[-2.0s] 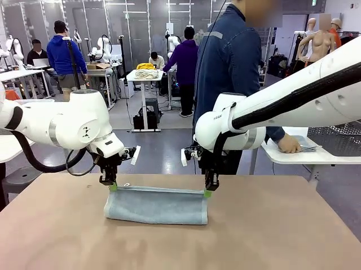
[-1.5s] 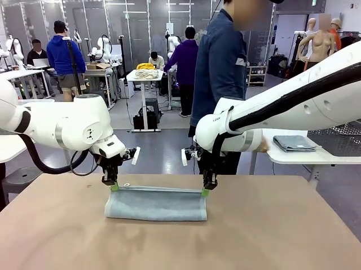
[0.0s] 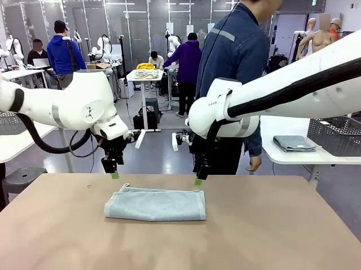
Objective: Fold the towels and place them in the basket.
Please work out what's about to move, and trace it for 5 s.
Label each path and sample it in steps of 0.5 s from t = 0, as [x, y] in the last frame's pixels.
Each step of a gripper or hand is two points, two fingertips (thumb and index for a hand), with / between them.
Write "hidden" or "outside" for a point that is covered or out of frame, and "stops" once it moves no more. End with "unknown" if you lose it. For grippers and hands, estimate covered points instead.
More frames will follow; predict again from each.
robot's left gripper: [115, 177]/[121, 164] [100, 160]/[107, 146] [89, 162]/[97, 147] [89, 162]/[97, 147] [89, 160]/[97, 146] [81, 133]/[87, 121] [68, 125]/[76, 116] [64, 126]/[73, 118] stops
robot's right gripper: [196, 172]/[197, 184] [198, 158]/[198, 172] [208, 162]/[208, 176] [208, 162]/[208, 176] [209, 157]/[205, 170] [209, 148]/[192, 155] [220, 160]/[198, 161] [221, 160]/[199, 159] [223, 163]/[201, 161] [232, 186]/[212, 182] [228, 202]/[209, 197]

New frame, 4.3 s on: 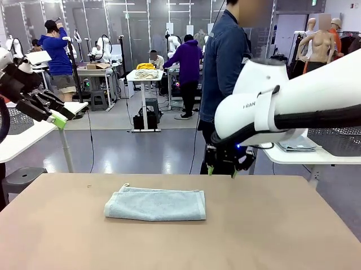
green towel: hidden hidden hidden [275, 100] hidden hidden hidden hidden hidden hidden [255, 113]
hand on the left: outside outside outside [293, 78]/[297, 84] [278, 96]/[283, 101] outside outside outside outside outside [250, 114]/[252, 119]
hand on the right: outside outside outside [276, 75]/[281, 75] [261, 89]/[265, 91] outside outside outside outside outside [252, 103]/[259, 103]
robot's right gripper: [230, 175]/[210, 172] [230, 199]/[211, 194] [222, 202]/[204, 197] [222, 202]/[204, 197] [217, 199]/[198, 195] [211, 201]/[192, 198] [207, 204]/[189, 200] [209, 204]/[191, 201] [208, 205]/[193, 203] stops

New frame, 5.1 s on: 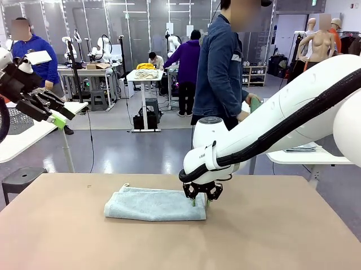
light blue towel: [156, 205] [156, 205] [158, 205] [166, 204] [182, 203] [181, 201] [171, 204] [165, 202] [161, 203] stops
green towel: [256, 113] [259, 110] [261, 116] hidden [258, 122] hidden hidden hidden hidden hidden hidden
hand on the left: [249, 114]/[251, 120] [239, 125]/[240, 131] outside outside outside [269, 109]/[271, 114] outside outside outside outside outside
hand on the right: [252, 101]/[260, 101] [256, 96]/[267, 97] [260, 102]/[270, 101] outside [261, 116]/[268, 117] outside outside outside outside outside outside
robot's right gripper: [207, 206]/[194, 204] [201, 206]/[199, 205] [201, 205]/[199, 205] [208, 203]/[207, 203] [223, 201]/[222, 201] [221, 185]/[220, 185] [195, 183]/[194, 183] [172, 180]/[171, 180] [157, 187]/[156, 187] [153, 187]/[152, 186] [156, 184]/[146, 180]

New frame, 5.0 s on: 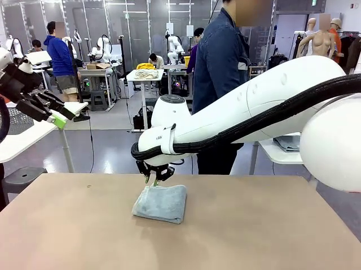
hand on the left: outside [301, 142]/[306, 148] [302, 142]/[306, 147] [298, 143]/[300, 150] [242, 155]/[239, 161] outside outside [251, 159]/[245, 165] [253, 161]/[244, 168] [245, 148]/[240, 155] outside
hand on the right: outside outside outside outside outside outside outside outside outside [249, 99]/[254, 98] [256, 98]/[262, 97]
robot's right gripper: [156, 184]/[146, 180] [164, 187]/[155, 183] [203, 189]/[193, 186] [203, 191]/[183, 184] [207, 192]/[183, 181] [206, 192]/[182, 182] [206, 192]/[182, 182] [204, 191]/[181, 181] [190, 194]/[169, 183] [189, 198]/[168, 189] [189, 200]/[167, 192]

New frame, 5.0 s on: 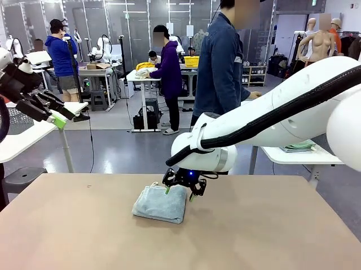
light blue towel: [161, 204] [161, 204] [161, 204] [160, 204] [160, 204] [160, 204] [161, 204] [188, 197] [228, 194] [262, 192] [269, 191]
white towel: hidden hidden hidden hidden hidden [276, 86] [246, 83] [208, 128] [205, 145] [201, 140] [200, 143]
hand on the left: outside outside outside outside outside outside outside [199, 113]/[199, 119] [207, 116]/[207, 122] [193, 126]/[191, 134] [188, 128]/[186, 135]
hand on the right: [256, 98]/[262, 97] [262, 100]/[267, 100] outside outside outside [271, 83]/[277, 82] [253, 66]/[259, 63] [211, 101]/[214, 105] [209, 113]/[211, 118] [206, 109]/[209, 113] [195, 112]/[199, 116]
robot's right gripper: [189, 200]/[167, 192] [187, 201]/[169, 195] [185, 202]/[171, 197] [179, 200]/[177, 200] [178, 199]/[177, 199] [179, 198]/[177, 198] [180, 198]/[179, 198] [205, 195]/[204, 194] [243, 191]/[242, 191] [277, 189]/[276, 189] [287, 188]/[281, 188]

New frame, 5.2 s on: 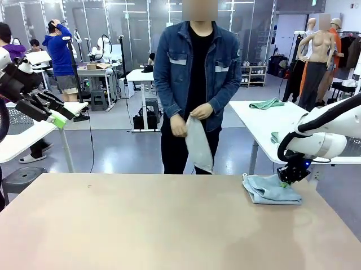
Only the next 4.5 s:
light blue towel: [272, 190] [279, 191] stops
white towel: [199, 144] [171, 150] [172, 161] [171, 164] [174, 168] [183, 172] [178, 162] [161, 149] [158, 196] [155, 234]
hand on the left: [186, 129]/[184, 136] [151, 142]/[150, 147] [146, 145]/[144, 150] [143, 147]/[142, 152] [149, 148]/[147, 153] [158, 151]/[156, 156] [151, 138]/[148, 143] [128, 116]/[125, 123] [125, 156]/[125, 166] [122, 188]/[125, 201]
hand on the right: [191, 114]/[195, 117] [182, 122]/[186, 126] [189, 138]/[191, 142] [187, 141]/[190, 145] [196, 150]/[198, 154] [207, 156]/[210, 160] [208, 143]/[210, 148] [200, 123]/[200, 128] [202, 159]/[202, 167] [204, 188]/[202, 199]
robot's right gripper: [291, 188]/[282, 188] [311, 185]/[297, 185] [326, 166]/[309, 163] [352, 169]/[334, 164] [350, 172]/[331, 168] stops

